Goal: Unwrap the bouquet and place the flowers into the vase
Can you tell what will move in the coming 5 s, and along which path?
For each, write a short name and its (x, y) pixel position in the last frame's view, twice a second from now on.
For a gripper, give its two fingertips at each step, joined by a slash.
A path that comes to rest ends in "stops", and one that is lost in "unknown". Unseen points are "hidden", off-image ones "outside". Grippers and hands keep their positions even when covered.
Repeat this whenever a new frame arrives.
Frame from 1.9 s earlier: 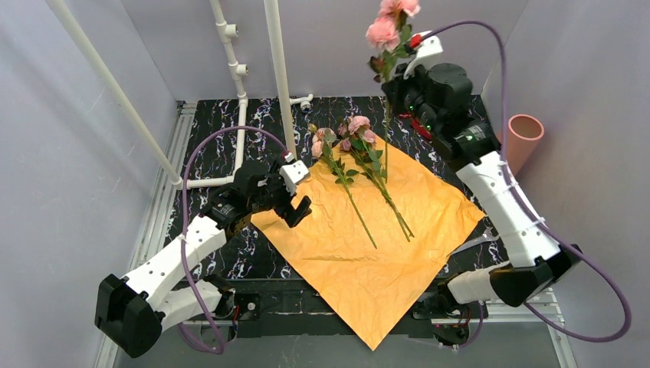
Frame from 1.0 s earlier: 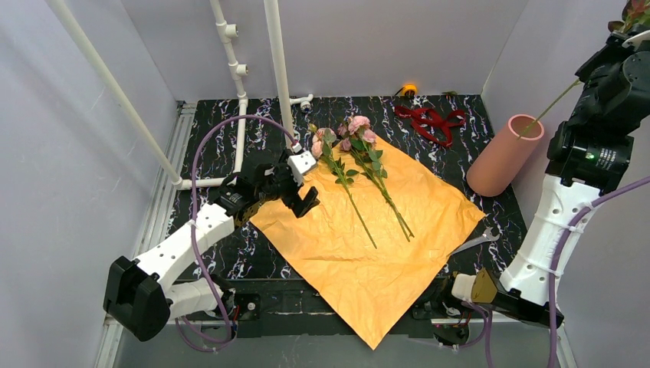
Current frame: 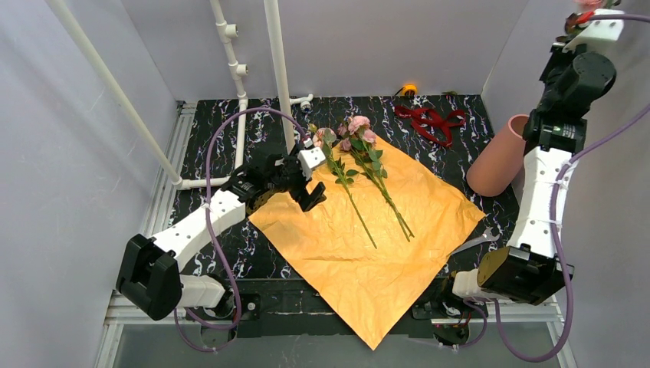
pink rose stem with bud: (569, 59) (558, 79) (548, 100) (538, 117) (531, 127) stops
peach rose stem: (340, 180) (340, 180) (340, 180) (340, 180) (340, 180) (340, 180) (340, 177) (341, 163) (342, 149) (343, 134) (399, 106)
robot's left gripper: (315, 172)/(327, 197) (316, 166)/(329, 191) (317, 165)/(330, 189) (317, 165)/(331, 189) (317, 167)/(331, 189) (313, 171)/(328, 193) (297, 167)/(316, 190) (286, 169)/(306, 191) stops
robot's right gripper: (571, 46)/(572, 47) (531, 88)/(533, 88) (521, 109)/(535, 111) (510, 122)/(545, 126) (472, 164)/(507, 155) (447, 187)/(472, 171) (376, 178)/(391, 161) (342, 160)/(350, 155) (334, 174)/(341, 169) (337, 169)/(338, 168) (347, 126)/(347, 126)

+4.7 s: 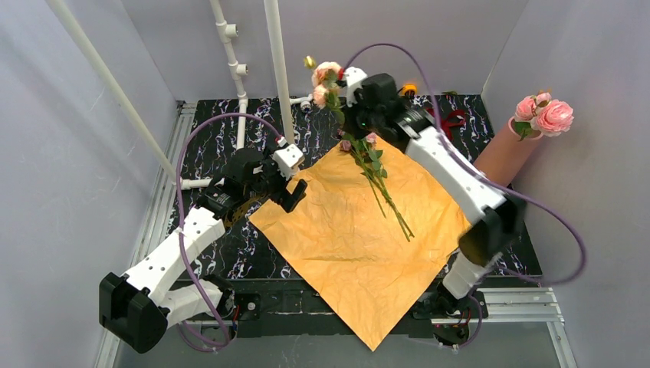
pink rose stem with bud: (532, 130) (531, 128) (530, 125) (527, 122) (522, 118) (514, 114) stops
peach rose stem: (343, 128) (442, 88) (528, 59) (575, 57) (596, 55) (580, 56) (573, 66) (554, 93) (543, 115) (540, 127) (540, 125)
robot's left gripper: (288, 171)/(307, 193) (298, 173)/(314, 196) (306, 170)/(320, 194) (313, 168)/(326, 191) (313, 167)/(326, 191) (311, 166)/(326, 189) (311, 166)/(325, 189) (314, 162)/(328, 185) (317, 159)/(331, 182) stops
robot's right gripper: (346, 127)/(346, 127) (413, 45)/(413, 45) (534, 68)/(535, 68) (613, 71)/(613, 71) (605, 37)/(605, 37) (583, 48)/(583, 48) (560, 78)/(560, 78) (539, 110)/(542, 111) (519, 112)/(550, 120) (502, 121)/(544, 127) (460, 158)/(496, 148)

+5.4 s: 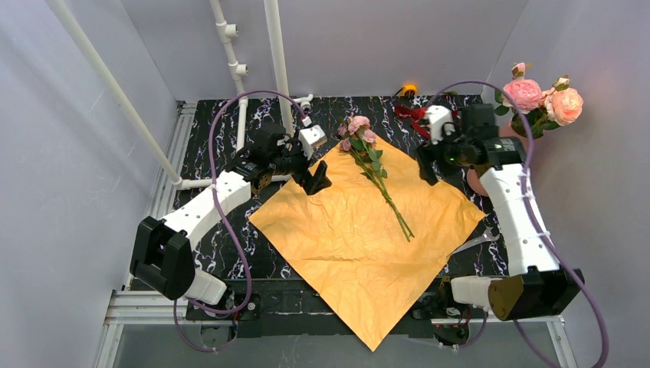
dusky mauve rose stem: (373, 174) (373, 174) (373, 174) (369, 172) (362, 164) (427, 127) (493, 89) (547, 57) (522, 59) (520, 59) (516, 60)
robot's left gripper: (319, 161)/(332, 183) (311, 165)/(326, 186) (303, 168)/(320, 189) (302, 168)/(320, 189) (303, 168)/(320, 189) (306, 168)/(321, 190) (313, 164)/(327, 187) (318, 161)/(331, 183) stops
robot's right gripper: (420, 175)/(443, 159) (370, 163)/(382, 153) (355, 158)/(364, 151) (357, 161)/(359, 160) (344, 141)/(344, 141) (367, 98)/(367, 98) (476, 59)/(476, 59) (555, 41)/(555, 41) (531, 40)/(531, 40) (529, 38)/(529, 38) (527, 49)/(527, 49)

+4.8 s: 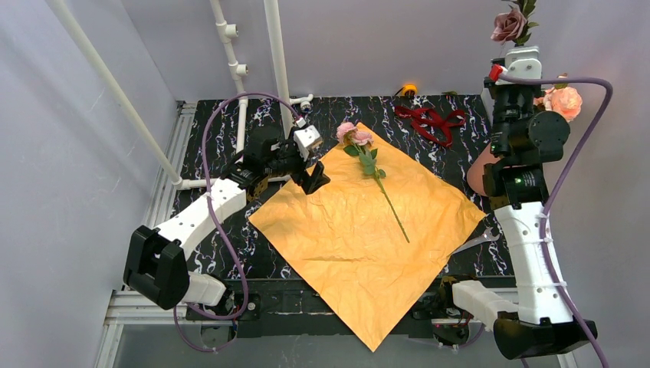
dusky mauve rose stem: (512, 61) (522, 58) (529, 55) (530, 67) (528, 81) (526, 101) (525, 116) (524, 122) stops
robot's right gripper: (522, 43)/(522, 43) (532, 44)/(532, 44) (551, 20)/(551, 20) (543, 44)/(543, 44) (542, 59)/(542, 59) (529, 86)/(529, 86) (528, 105)/(532, 106) (508, 114)/(543, 121) (471, 147)/(509, 142) (427, 180)/(450, 166) (368, 166)/(383, 155)

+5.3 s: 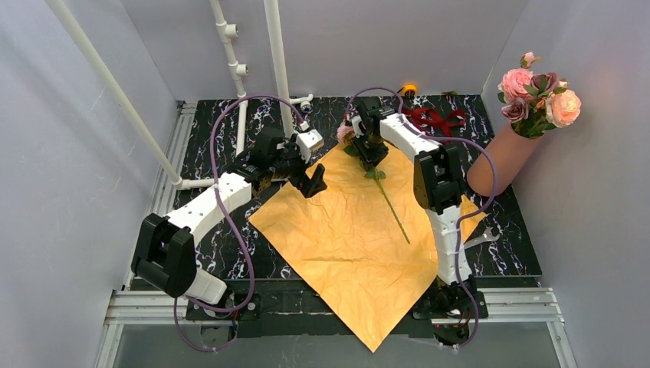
pink rose stem with two blooms: (373, 177) (372, 172) (383, 121) (444, 75) (557, 64) (592, 64) (572, 66) (562, 74) (553, 84) (548, 98) (556, 104)
robot's left gripper: (313, 165)/(327, 186) (313, 164)/(328, 185) (315, 164)/(328, 185) (322, 155)/(334, 178) (327, 152)/(338, 174) (328, 158)/(339, 180) (331, 152)/(341, 173) stops
robot's right gripper: (366, 168)/(374, 164) (368, 163)/(368, 163) (376, 103)/(377, 103) (441, 79)/(442, 79) (578, 68)/(578, 68) (581, 52)/(582, 52) (569, 59)/(569, 59) (558, 69)/(559, 69) (553, 84)/(554, 84) (552, 99)/(553, 99) (546, 111)/(547, 111)

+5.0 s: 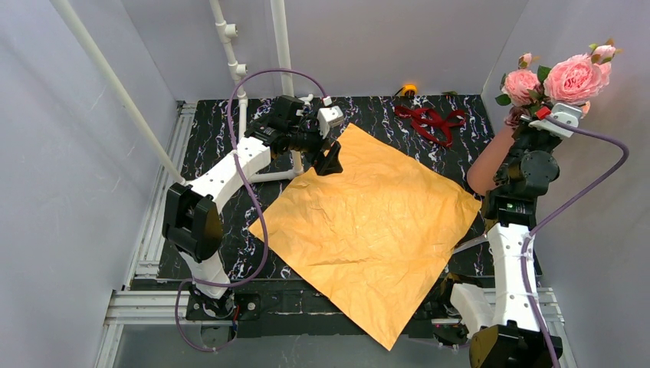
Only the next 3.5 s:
pink rose stem with two blooms: (557, 104) (550, 113) (546, 120) (539, 127) (528, 135) stops
robot's left gripper: (333, 148)/(343, 169) (333, 148)/(343, 169) (333, 148)/(343, 169) (333, 148)/(343, 169) (329, 157)/(339, 178) (308, 169)/(324, 186) (269, 179)/(293, 192) (232, 188)/(260, 195)
robot's right gripper: (554, 104)/(554, 104) (544, 114)/(545, 115) (525, 119)/(542, 127) (504, 138)/(530, 148) (477, 161)/(510, 165) (446, 190)/(478, 178) (426, 193)/(449, 176) (409, 195)/(431, 175)

